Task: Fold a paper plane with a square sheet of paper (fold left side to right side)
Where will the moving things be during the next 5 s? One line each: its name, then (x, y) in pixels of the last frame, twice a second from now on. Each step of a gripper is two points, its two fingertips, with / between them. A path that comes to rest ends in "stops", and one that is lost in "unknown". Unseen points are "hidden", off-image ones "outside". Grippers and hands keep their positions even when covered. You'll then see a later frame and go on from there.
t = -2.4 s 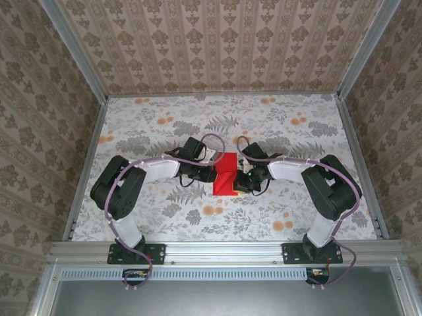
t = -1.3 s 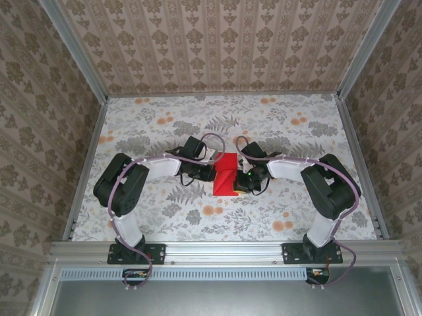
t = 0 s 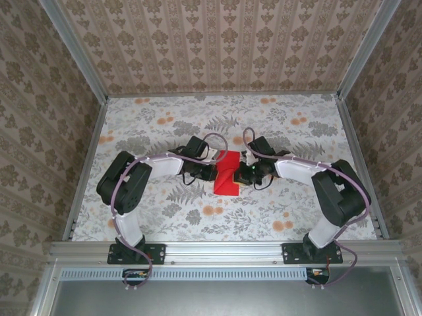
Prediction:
robot's left gripper: (215, 177)/(215, 177) (216, 177)/(216, 177) (216, 177)/(216, 177) (216, 177)/(216, 177) (217, 170)/(219, 170) (224, 190)/(225, 190) (220, 193)/(221, 193) (218, 196)/(218, 196) (220, 190)/(221, 190) (218, 194)/(218, 194) (219, 194)/(219, 194)
robot's right gripper: (233, 182)/(234, 182) (222, 174)/(222, 174) (224, 179)/(224, 179) (227, 182)/(227, 182) (227, 182)/(227, 182) (227, 182)/(227, 182) (227, 182)/(228, 182) (228, 184)/(228, 184) (228, 183)/(228, 184) (228, 183)/(228, 183) (224, 185)/(225, 185)

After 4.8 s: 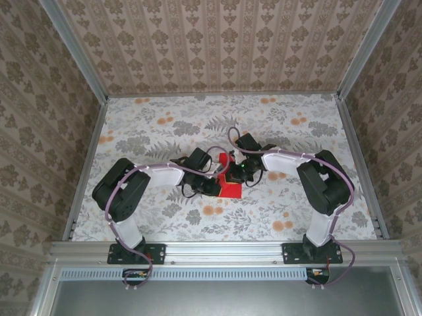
robot's left gripper: (219, 194)/(219, 194) (219, 194)/(219, 194) (219, 194)/(219, 194) (219, 193)/(219, 193) (219, 193)/(219, 193) (219, 192)/(219, 192) (226, 189)/(226, 189) (225, 190)/(225, 190) (218, 193)/(218, 193) (207, 196)/(208, 196) (217, 175)/(223, 176)
robot's right gripper: (226, 182)/(226, 182) (226, 188)/(226, 188) (229, 187)/(229, 187) (241, 181)/(241, 181) (240, 176)/(240, 176) (235, 183)/(235, 183) (236, 183)/(236, 183) (236, 183)/(236, 183) (236, 184)/(236, 184) (235, 180)/(238, 180) (245, 164)/(259, 170)

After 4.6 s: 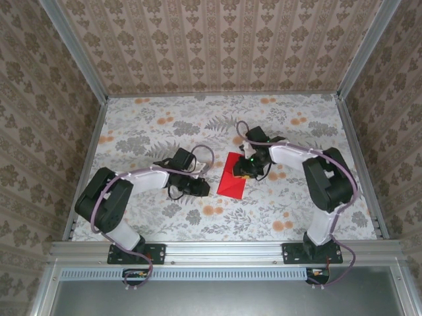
red paper sheet: (234, 176) (234, 176) (234, 176) (234, 175) (235, 145) (229, 132) (221, 125) (219, 134) (209, 156) (207, 168) (214, 169)
robot's left gripper: (206, 193)/(209, 194) (219, 175)/(225, 175) (224, 174)/(224, 174) (221, 171)/(222, 171) (198, 152)/(209, 151) (199, 129)/(206, 129) (211, 127)/(212, 127) (211, 132)/(211, 132) (198, 158)/(198, 158) (210, 166)/(210, 166) (224, 167)/(231, 168)
robot's right gripper: (235, 176)/(240, 176) (245, 166)/(259, 173) (242, 168)/(254, 174) (230, 172)/(236, 175) (237, 151)/(237, 152) (229, 125)/(229, 125) (224, 130)/(224, 130) (239, 134)/(243, 134) (280, 148)/(295, 151) (292, 147)/(309, 151) (284, 149)/(301, 153)

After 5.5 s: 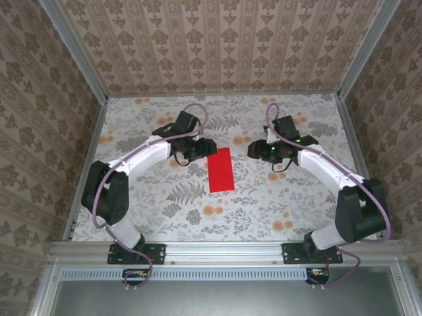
robot's left gripper: (204, 157)/(215, 153) (203, 170)/(213, 165) (204, 174)/(214, 168) (207, 175)/(215, 170) (211, 175)/(216, 172) (210, 174)/(216, 170) (210, 173)/(216, 169) (213, 170)/(219, 166) (215, 170)/(215, 170) stops
robot's right gripper: (249, 153)/(259, 156) (225, 160)/(235, 162) (219, 158)/(228, 160) (220, 159)/(228, 160) (220, 159)/(228, 160) (220, 159)/(229, 160) (220, 159)/(229, 160) (220, 159)/(229, 160) (218, 158)/(230, 159) (220, 190)/(235, 180) (214, 197)/(225, 184)

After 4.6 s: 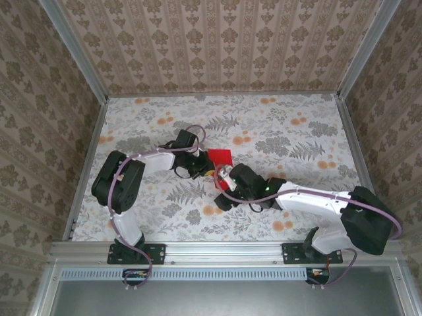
robot's left gripper: (215, 171)/(215, 171) (215, 172)/(215, 172) (210, 174)/(214, 171) (208, 158)/(209, 157) (217, 167)/(218, 167) (218, 168)/(218, 168) (218, 168)/(218, 168) (218, 168)/(218, 168) (218, 168)/(218, 168) (218, 168)/(218, 168) (212, 162)/(216, 161)
robot's right gripper: (218, 198)/(232, 185) (212, 193)/(221, 183) (217, 189)/(217, 189) (215, 191)/(215, 191) (215, 191)/(215, 191) (223, 184)/(223, 184) (226, 181)/(226, 181) stops

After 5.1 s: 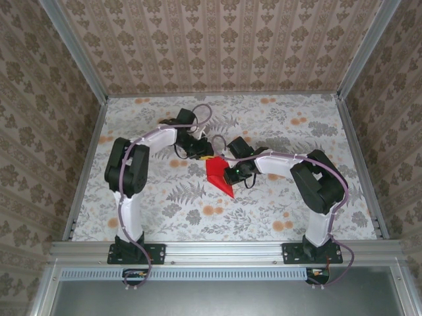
robot's left gripper: (211, 158)/(214, 157) (218, 176)/(218, 176) (217, 180)/(217, 180) (216, 182)/(216, 182) stops
robot's right gripper: (227, 180)/(227, 180) (227, 181)/(227, 181) (227, 181)/(227, 181) (227, 181)/(227, 181) (228, 177)/(232, 176) (223, 186)/(224, 186) (221, 189)/(221, 189) (222, 191)/(222, 191) (227, 193)/(227, 193) (234, 198)/(234, 198) (229, 190)/(229, 191)

